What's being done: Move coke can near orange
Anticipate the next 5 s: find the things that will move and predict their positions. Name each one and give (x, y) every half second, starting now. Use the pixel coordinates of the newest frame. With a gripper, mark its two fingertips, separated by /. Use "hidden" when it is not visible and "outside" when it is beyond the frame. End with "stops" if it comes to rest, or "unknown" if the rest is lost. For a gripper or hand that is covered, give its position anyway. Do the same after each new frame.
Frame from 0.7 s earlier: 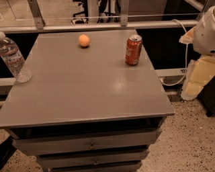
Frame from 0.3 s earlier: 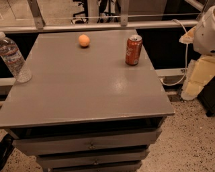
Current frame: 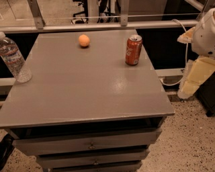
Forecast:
red coke can: (134, 50) (134, 50) (134, 50) (134, 50) (134, 50) (135, 46) (136, 43) (136, 40) (134, 40) (127, 39) (115, 38)
white gripper with yellow fingers: (182, 96)/(179, 40) (166, 88)/(170, 41) (152, 77)/(162, 38) (141, 66)/(154, 35) (133, 58)/(149, 33) (133, 52)/(147, 34) (134, 47)/(144, 36) (134, 43)/(142, 36) (132, 42)/(139, 35) (125, 41)/(133, 35) (114, 40)/(121, 33)

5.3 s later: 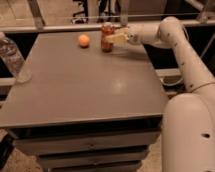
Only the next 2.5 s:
red coke can: (107, 37) (103, 36) (100, 36) stops
white gripper with yellow fingers: (106, 39)/(113, 33) (102, 38)/(108, 32) (99, 38)/(105, 31) (98, 38)/(103, 31) (98, 40)/(106, 29) (99, 42)/(110, 27)

